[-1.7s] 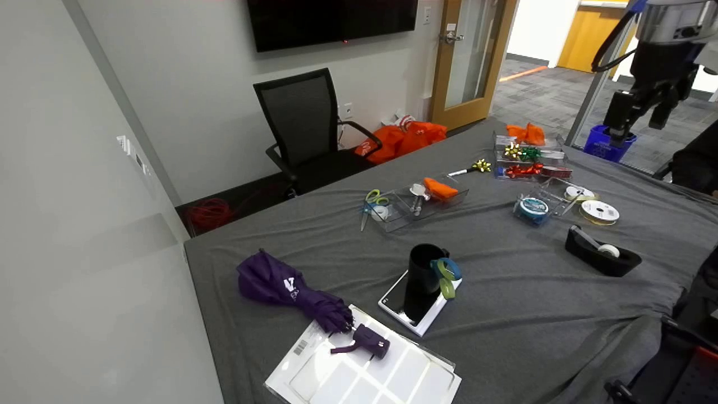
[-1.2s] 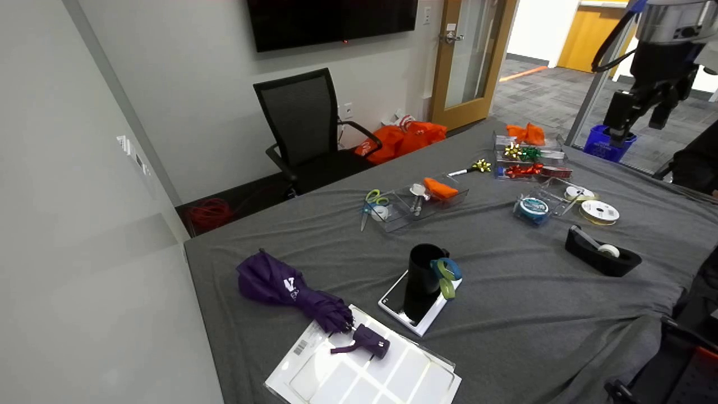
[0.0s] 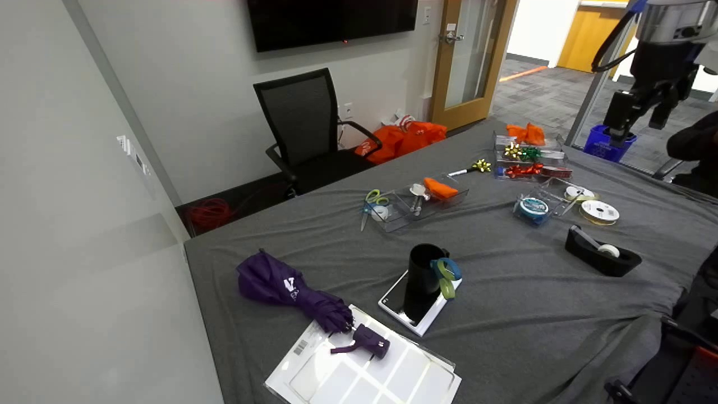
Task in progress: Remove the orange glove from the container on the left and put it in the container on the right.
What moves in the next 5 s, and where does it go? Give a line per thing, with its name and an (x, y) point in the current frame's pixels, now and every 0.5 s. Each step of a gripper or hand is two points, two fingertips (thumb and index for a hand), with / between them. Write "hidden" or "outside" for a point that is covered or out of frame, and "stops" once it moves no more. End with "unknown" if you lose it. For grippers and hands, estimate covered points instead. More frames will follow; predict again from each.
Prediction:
white VR controller: hidden hidden hidden hidden (670, 132) (691, 115) (704, 110) (692, 128) (686, 148) (693, 140) (681, 144)
human hand: outside outside (714, 103)/(716, 113) (699, 112)/(704, 121) (676, 127)/(683, 134) (691, 115)/(700, 123) (700, 110)/(709, 119) (686, 126)/(692, 135) (681, 145)/(686, 156) (688, 138)/(692, 149) (678, 141)/(679, 153)
gripper: (653, 125)/(618, 143) (653, 125)/(618, 143) (653, 125)/(618, 143) (640, 124)/(604, 140) (604, 111)/(569, 128) (564, 98)/(537, 116) (559, 98)/(531, 114) (533, 110)/(508, 119) (502, 132)/(483, 134) (489, 149)/(472, 149) (483, 153)/(466, 154)

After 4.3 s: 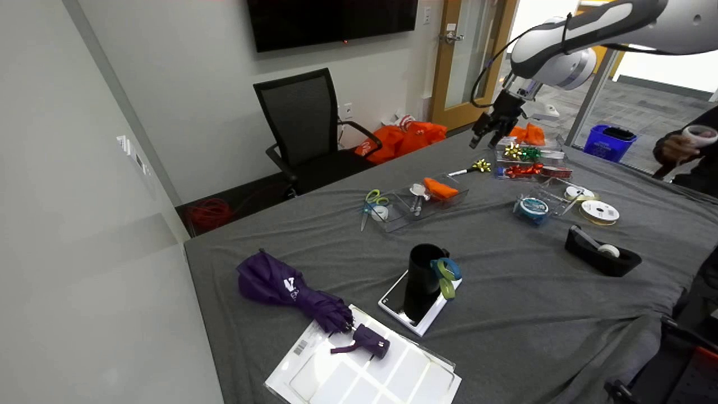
orange glove: (440, 189) (440, 189) (440, 189) (440, 189) (440, 189) (442, 189) (443, 186) (448, 171) (468, 152) (482, 140) (495, 130)
white VR controller: (697, 139) (685, 143) (674, 147) (672, 152) (674, 154) (674, 152) (684, 135) (705, 109) (712, 99) hidden hidden
human hand: (691, 137)/(697, 148) (682, 140)/(684, 152) (672, 143)/(670, 155) (672, 147)/(667, 160) (675, 149)/(670, 162) (675, 147)/(673, 160) (682, 131)/(685, 143) (701, 107)/(704, 117) (708, 99)/(712, 110) stops
gripper: (491, 147)/(474, 147) (487, 149)/(470, 149) (476, 165)/(460, 168) (469, 176)/(453, 180) (461, 183)/(446, 187) (454, 189)/(446, 190) (448, 187)/(448, 187) (454, 160)/(454, 160) (472, 140)/(472, 140) (493, 129)/(493, 129) (492, 130)/(491, 130)

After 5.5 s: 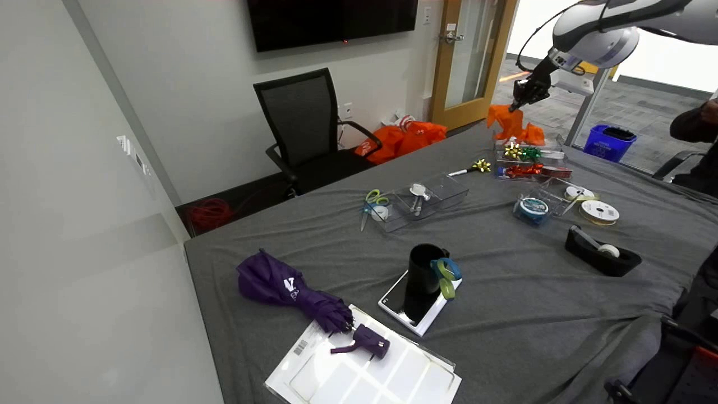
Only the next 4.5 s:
orange glove: (506, 121) (534, 125) (545, 120) (548, 112) (557, 113) (558, 121) (556, 128) (553, 133) stops
white VR controller: hidden hidden hidden (702, 117) (693, 125) (681, 136) (676, 141) (673, 142) (676, 132) hidden
human hand: (716, 102)/(717, 111) (717, 111)/(717, 119) (712, 113)/(710, 123) (705, 112)/(700, 126) (694, 121)/(688, 135) (681, 132)/(676, 147) (675, 137)/(670, 153) (672, 138)/(668, 154) (680, 128)/(674, 143) (705, 118)/(699, 130)
gripper: (513, 111)/(512, 111) (547, 109)/(547, 109) (550, 114)/(550, 113) (553, 102)/(552, 102) (567, 101)/(567, 101) (567, 109)/(567, 109) (562, 122)/(562, 122) (559, 128)/(557, 126) (565, 129)/(551, 121) (575, 120)/(552, 110)

